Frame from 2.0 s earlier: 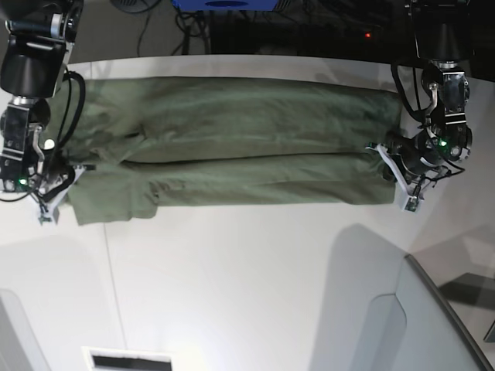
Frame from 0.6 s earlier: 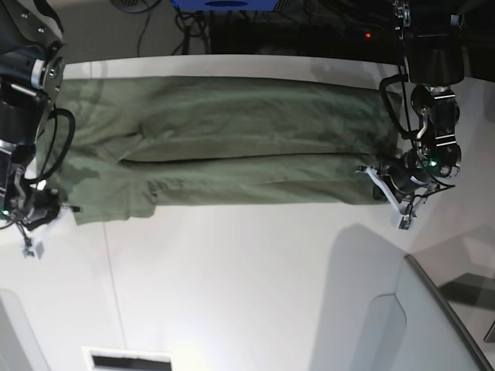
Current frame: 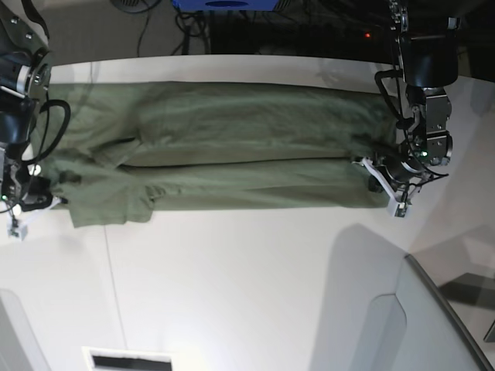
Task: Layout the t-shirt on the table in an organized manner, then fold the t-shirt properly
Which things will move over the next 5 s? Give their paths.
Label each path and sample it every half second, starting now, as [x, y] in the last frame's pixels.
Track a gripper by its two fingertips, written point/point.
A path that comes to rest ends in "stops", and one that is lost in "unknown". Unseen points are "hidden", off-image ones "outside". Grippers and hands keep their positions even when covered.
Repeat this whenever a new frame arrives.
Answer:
robot's left gripper: [373, 184]/[373, 184] [375, 187]/[375, 187] [412, 181]/[412, 181] [433, 154]/[433, 154] [432, 154]/[432, 154] [431, 153]/[431, 153] [431, 155]/[431, 155] [431, 155]/[431, 155] [431, 155]/[431, 155] [435, 171]/[418, 174] [419, 169]/[400, 172]
robot's right gripper: [44, 201]/[43, 201] [41, 230]/[37, 228] [87, 242]/[70, 239] [89, 235]/[72, 231] [85, 224]/[69, 220] [75, 228]/[75, 228] [72, 221]/[72, 221] [77, 176]/[77, 176] [86, 141]/[85, 141] [90, 139]/[55, 141] [92, 148]/[55, 150]

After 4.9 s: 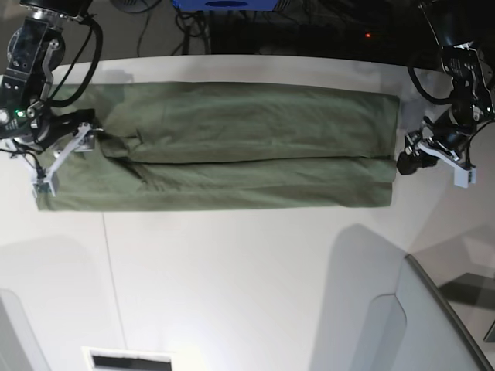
robot's left gripper: [421, 166]/[402, 172] [419, 152]/[391, 161] [391, 161]/[364, 170] [379, 161]/[378, 162] [414, 174]/[412, 175] [370, 180]/[368, 180] [298, 181]/[295, 180] [269, 179]/[266, 178] [256, 183]/[253, 182] [248, 179]/[235, 172] [242, 187]/[219, 172]
robot's right gripper: [91, 149]/[54, 151] [95, 145]/[58, 147] [95, 145]/[58, 147] [95, 145]/[59, 147] [96, 141]/[59, 144] [96, 142]/[59, 145] [96, 142]/[59, 144] [96, 143]/[59, 145] [96, 143]/[59, 146] [96, 143]/[59, 146] [101, 139]/[65, 147]

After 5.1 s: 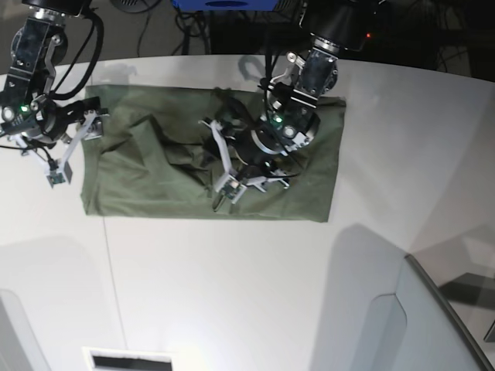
robot's left gripper: [230, 183]/[207, 166] [293, 212]/[293, 212] [329, 195]/[297, 187] [328, 183]/[298, 178] [313, 180]/[288, 174] [297, 176]/[297, 176] [322, 198]/[322, 198] [315, 186]/[315, 186] [286, 168]/[286, 168] [233, 142]/[233, 142] [238, 161]/[237, 161]

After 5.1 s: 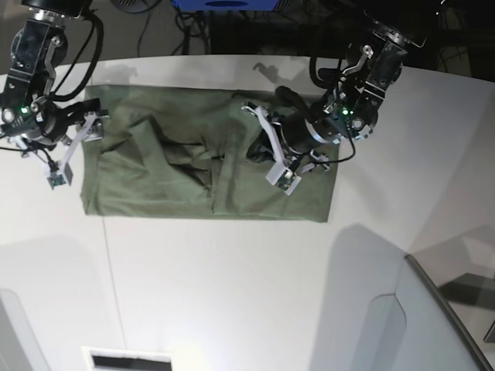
robot's left gripper: [250, 156]/[249, 155] [235, 125]/[235, 125] [233, 121]/[233, 121] [332, 152]/[331, 152] [421, 134]/[421, 134] [414, 127]/[414, 127] [414, 123]/[414, 123] [414, 123]/[414, 123] [413, 123]/[413, 123] [404, 140]/[403, 140] [374, 157]/[348, 161]
robot's right gripper: [101, 141]/[64, 148] [101, 141]/[64, 148] [101, 141]/[64, 148] [168, 190]/[133, 213] [233, 194]/[203, 212] [245, 201]/[215, 216] [233, 199]/[229, 200] [232, 211]/[231, 212] [218, 211]/[192, 218] [157, 220]/[121, 225] [92, 185]/[56, 187]

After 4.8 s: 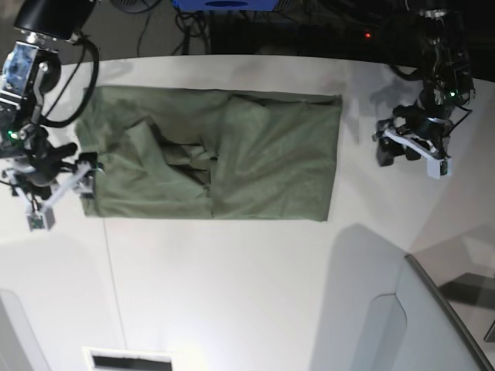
green t-shirt: [207, 155] [207, 155] [209, 154] [214, 152] [217, 151] [217, 151] [217, 151] [218, 151] [222, 151] [224, 150] [182, 149]
robot's left gripper: [407, 157]/[383, 162] [342, 161]/[310, 161] [317, 152]/[315, 151] [342, 161]/[318, 158] [379, 170]/[341, 166] [416, 154]/[380, 154] [415, 156]/[379, 156] [415, 153]/[378, 153] [414, 152]/[378, 152] [412, 144]/[377, 145] [412, 143]/[376, 145]
robot's right gripper: [98, 200]/[62, 201] [93, 179]/[58, 182] [81, 170]/[49, 165] [90, 164]/[66, 159] [95, 169]/[70, 159] [131, 162]/[105, 156] [144, 157]/[117, 153] [160, 153]/[136, 152] [160, 154]/[146, 153] [153, 152]/[152, 151] [98, 150]/[97, 150]

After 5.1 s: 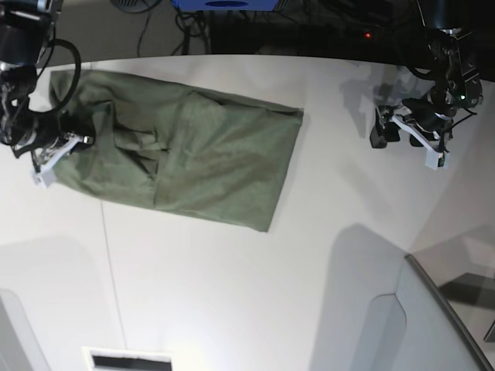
green t-shirt: [172, 149] [186, 154] [200, 159] [211, 162] [217, 162] [221, 162] [224, 162] [227, 162] stops
robot's left gripper: [410, 144]/[375, 146] [335, 176]/[296, 165] [302, 183]/[263, 169] [306, 182]/[267, 168] [306, 183]/[268, 168] [326, 191]/[287, 173] [403, 157]/[363, 145] [412, 154]/[372, 146] [412, 154]/[371, 146] [409, 143]/[369, 136] [410, 145]/[370, 138]
robot's right gripper: [94, 146]/[93, 146] [115, 175]/[113, 175] [162, 184]/[160, 184] [189, 195]/[187, 195] [210, 189]/[208, 189] [225, 184]/[223, 184] [233, 183]/[231, 183] [238, 182]/[236, 181] [238, 193]/[235, 192] [256, 194]/[230, 188] [270, 186]/[244, 175]

